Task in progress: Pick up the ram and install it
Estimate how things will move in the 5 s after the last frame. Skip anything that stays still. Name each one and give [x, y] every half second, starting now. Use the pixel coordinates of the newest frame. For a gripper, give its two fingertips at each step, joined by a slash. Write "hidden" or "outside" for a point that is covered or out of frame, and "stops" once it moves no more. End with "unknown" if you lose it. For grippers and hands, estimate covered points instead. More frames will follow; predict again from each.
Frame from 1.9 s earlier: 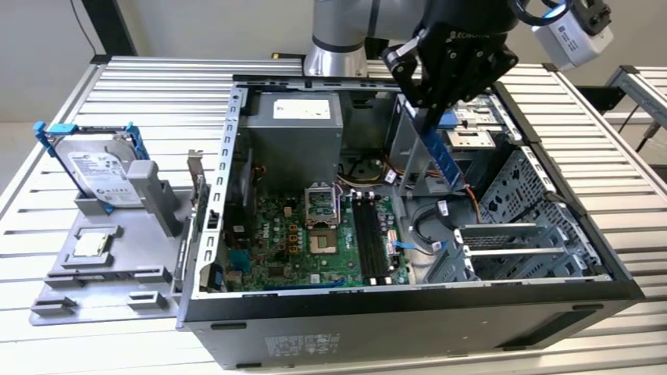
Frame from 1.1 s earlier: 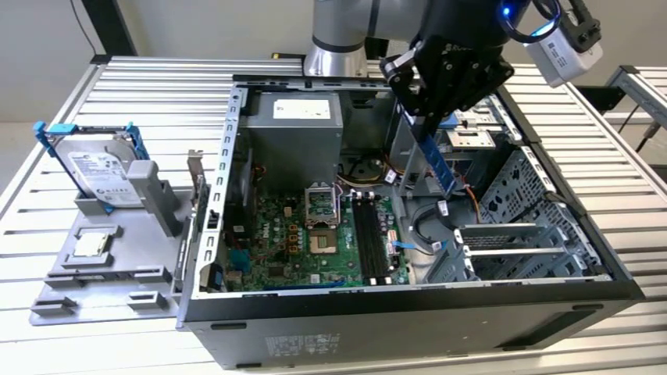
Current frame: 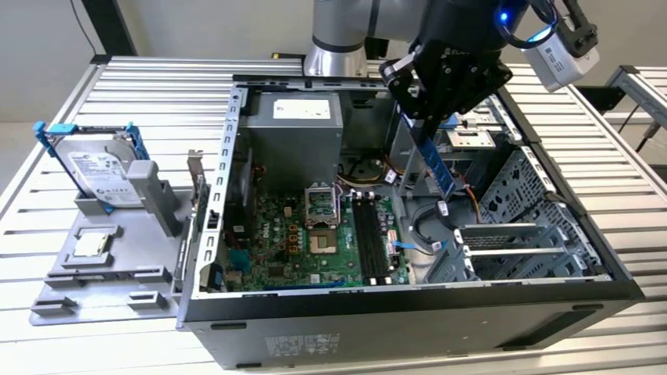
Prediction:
blue RAM stick: [426, 151] [424, 155] [422, 159] [421, 162] [419, 166] [418, 169] [417, 171] stops
black robot gripper: [416, 143]/[422, 143] [414, 146]/[421, 146] [413, 150]/[419, 150] [411, 154]/[418, 154] [410, 157]/[416, 157] [409, 160]/[415, 160] [408, 162]/[414, 162] [407, 164]/[414, 164] stops

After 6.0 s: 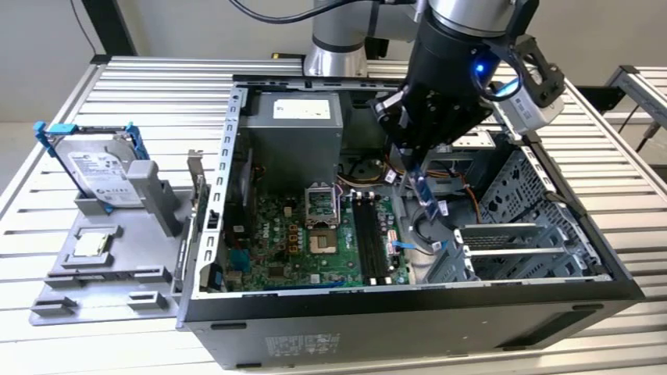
blue RAM stick: [415, 179] [414, 180] [414, 182] [413, 183] [413, 185] [412, 187] [411, 190] [410, 193] [409, 196] [406, 201] [402, 205]
black robot gripper: [405, 170]/[412, 170] [405, 172]/[411, 172] [405, 173]/[411, 173] [404, 175]/[410, 175] [403, 176]/[410, 176] [403, 178]/[410, 178] [403, 181]/[409, 181] [402, 185]/[408, 185] [401, 189]/[408, 189] [399, 193]/[405, 193] [396, 197]/[403, 197]

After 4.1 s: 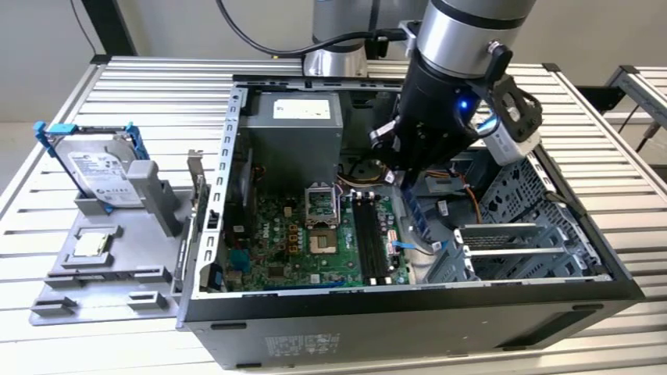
blue RAM stick: [409, 197] [405, 202] [402, 206] [399, 208] [398, 209] [399, 210] [398, 211] [393, 214] [391, 218] stops
black robot gripper: [401, 190]/[407, 190] [398, 194]/[405, 194] [396, 197]/[402, 197] [394, 200]/[400, 200] [393, 201]/[399, 201] [395, 202]/[401, 202] [395, 204]/[401, 204] [389, 207]/[396, 207] [387, 211]/[393, 211] stops

